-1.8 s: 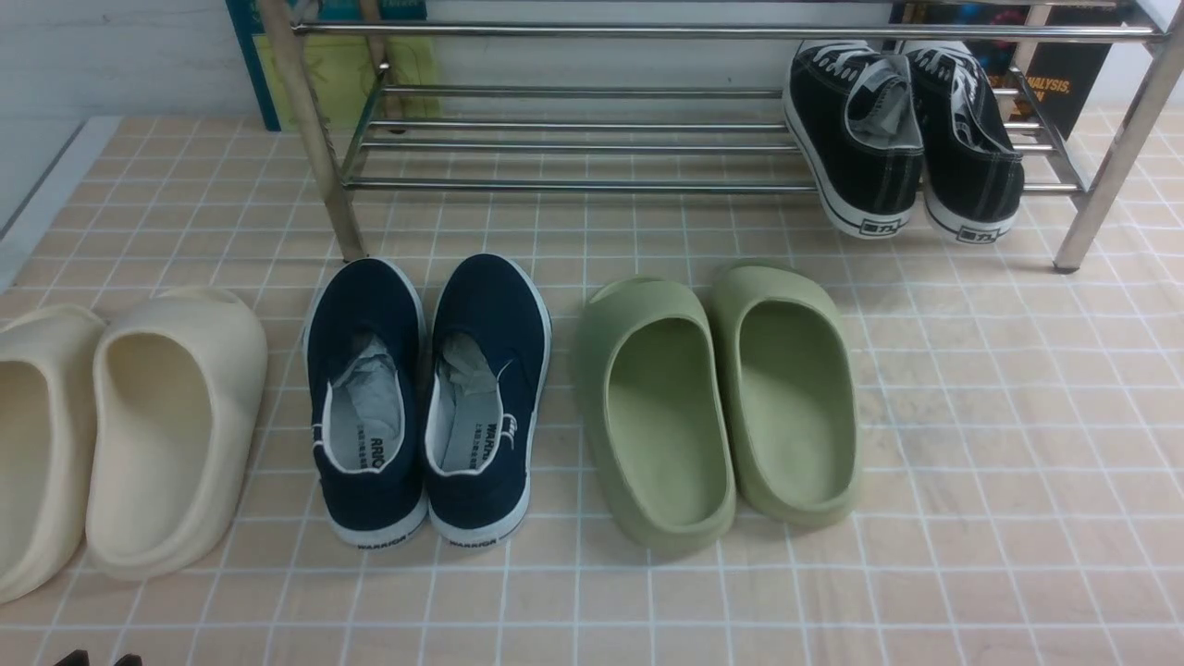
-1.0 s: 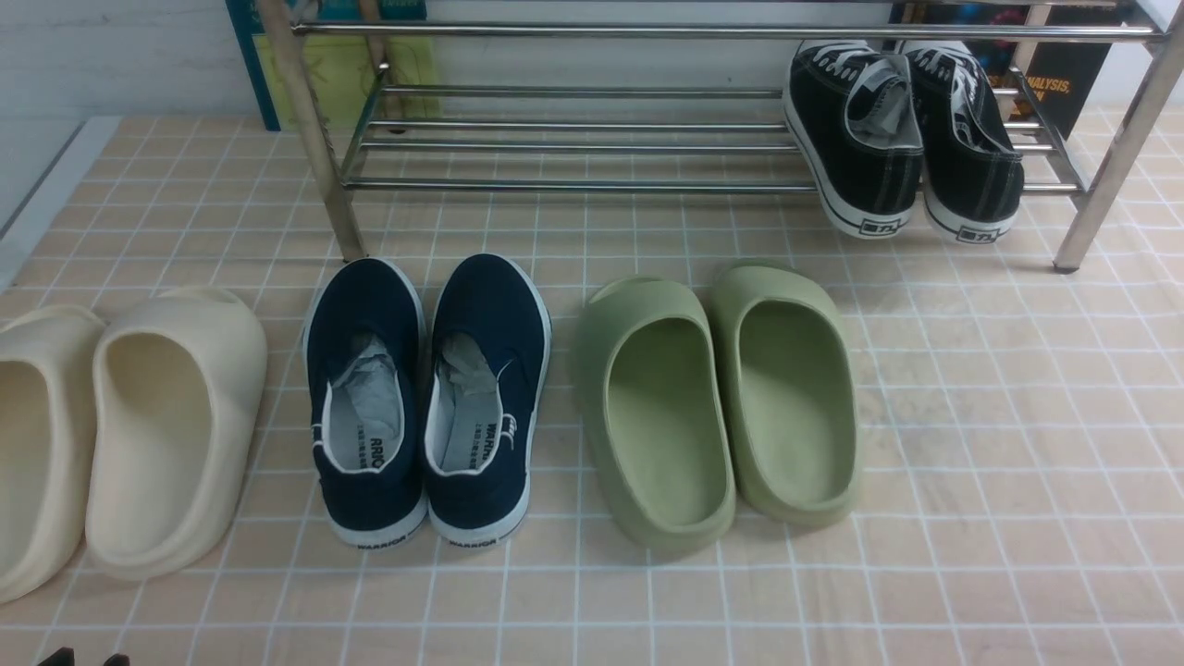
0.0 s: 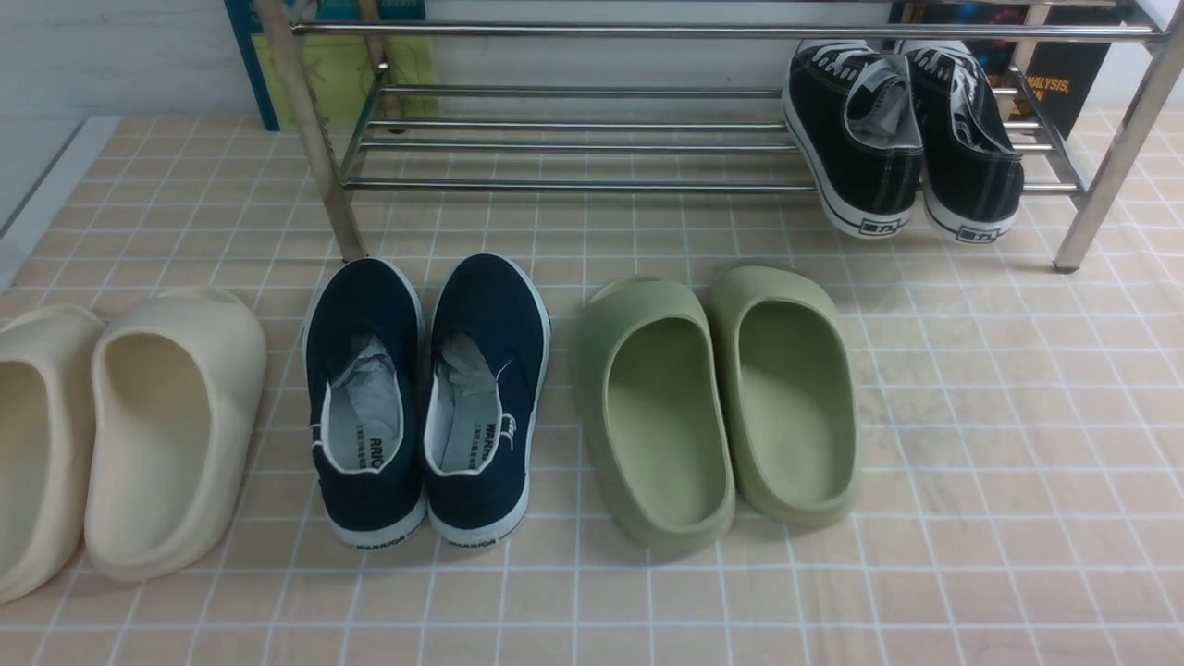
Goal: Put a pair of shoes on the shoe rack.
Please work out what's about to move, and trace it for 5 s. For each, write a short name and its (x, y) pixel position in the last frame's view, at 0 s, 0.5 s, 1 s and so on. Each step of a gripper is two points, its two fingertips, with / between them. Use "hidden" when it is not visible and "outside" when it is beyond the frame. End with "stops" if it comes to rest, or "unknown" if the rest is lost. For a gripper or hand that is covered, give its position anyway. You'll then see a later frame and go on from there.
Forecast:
navy slip-on shoe: (366, 401) (366, 401) (366, 401) (350, 382) (350, 343) (407, 242) (425, 194) (442, 147) (447, 129) (441, 129) (435, 128)
robot's left gripper: outside (100, 296)/(100, 296) (294, 410)/(330, 408) (340, 443)/(380, 444) (309, 332)/(316, 332) (409, 209)/(415, 209) (471, 145)/(476, 144) (455, 104)/(487, 100) (443, 62)/(466, 63) (577, 194)/(578, 194) (538, 175)/(539, 175)

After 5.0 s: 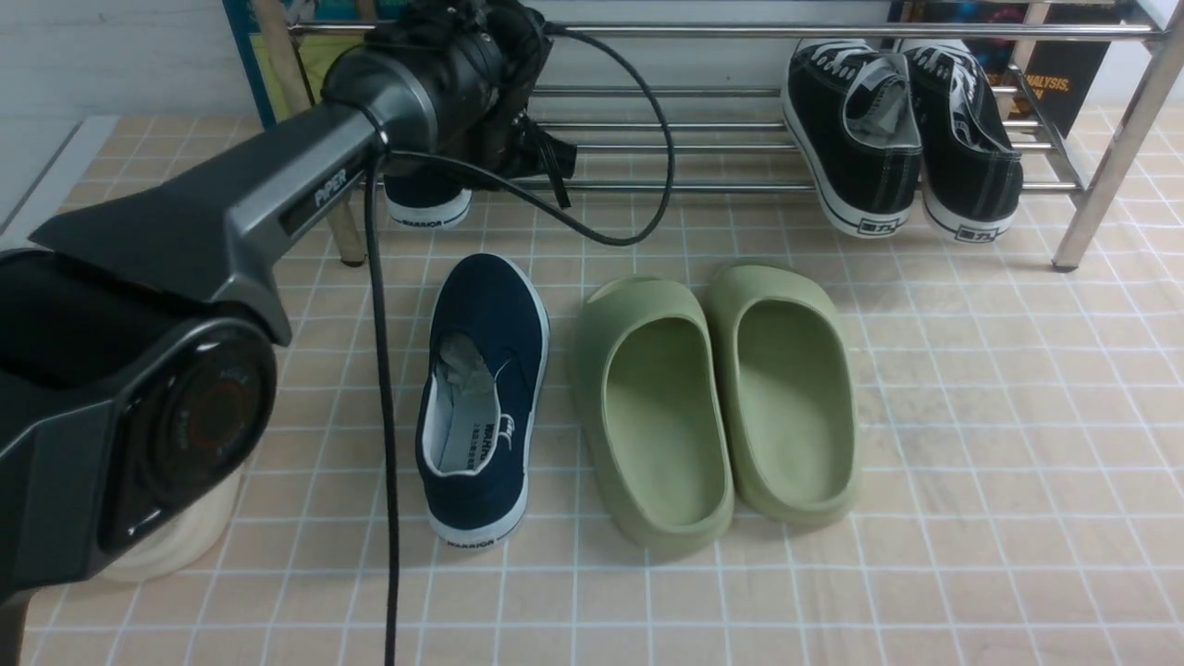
navy slip-on shoe: (483, 400) (483, 400) (483, 400) (483, 400) (483, 400) (483, 400) (483, 400) (507, 356) (551, 241) (579, 120) (562, 123)
robot's left gripper: (538, 175)/(539, 175) (479, 217)/(480, 217) (467, 188)/(470, 188) (415, 191)/(418, 192) (474, 246)/(480, 247) (444, 424)/(453, 426) (450, 432)/(501, 440) (473, 422)/(477, 423) (566, 269)/(570, 270) (586, 148)/(590, 148) (586, 149)/(590, 149)

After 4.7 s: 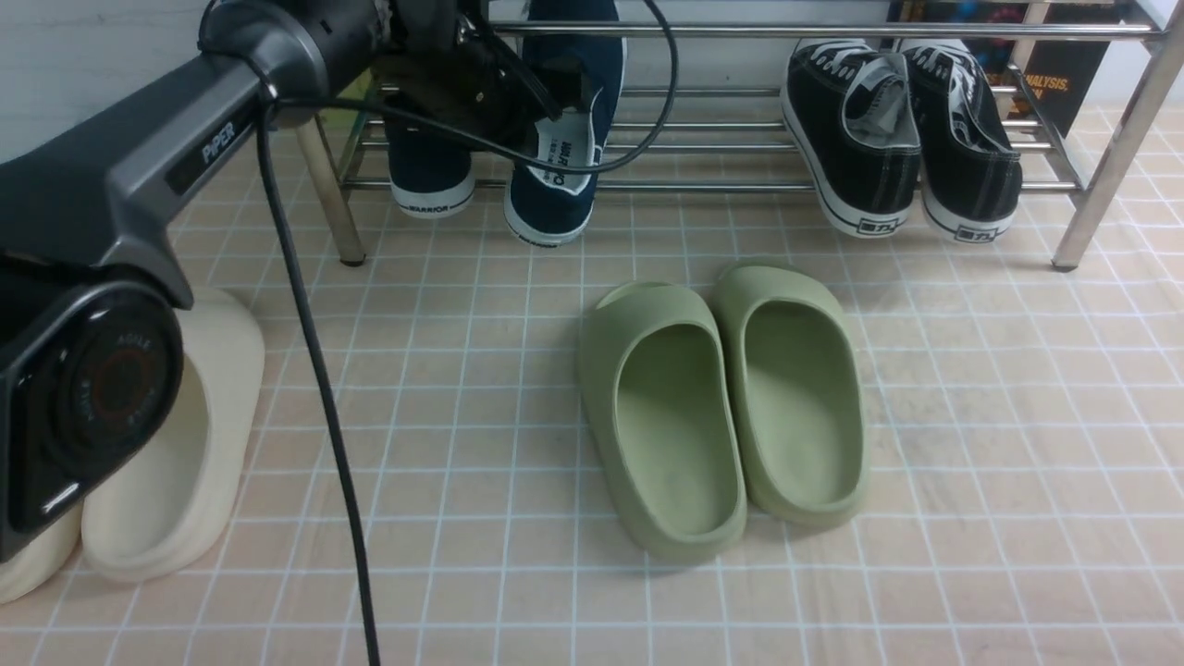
navy slip-on shoe: (564, 109) (560, 129) (559, 139) (559, 139) (555, 139) (543, 139) (548, 138) (552, 131) stops
robot's left gripper: (585, 133)/(588, 132) (581, 140)/(594, 139) (572, 104)/(617, 96) (640, 88)/(643, 88) (640, 197)/(640, 197) (618, 138)/(619, 138) (587, 231)/(589, 231) (610, 205)/(612, 206) (638, 172)/(641, 173) outside outside

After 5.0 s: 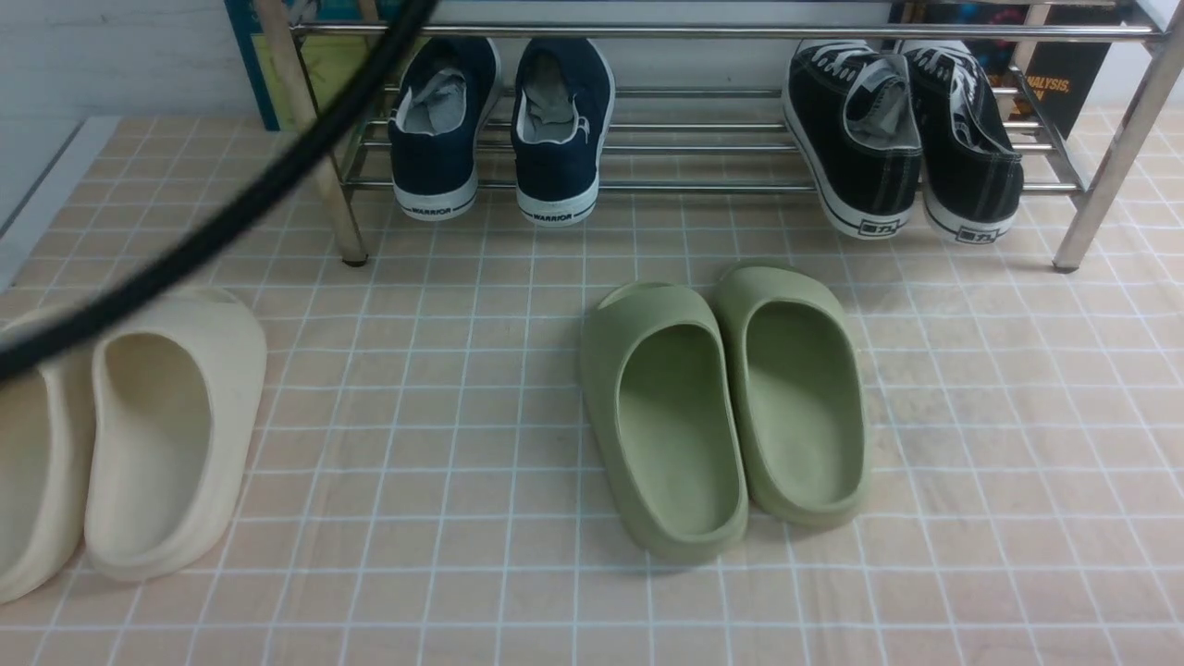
robot's left gripper: outside (25, 26)/(42, 36) outside outside (126, 564)/(129, 566) (159, 610)/(163, 614) (28, 553)/(36, 554) outside outside stops

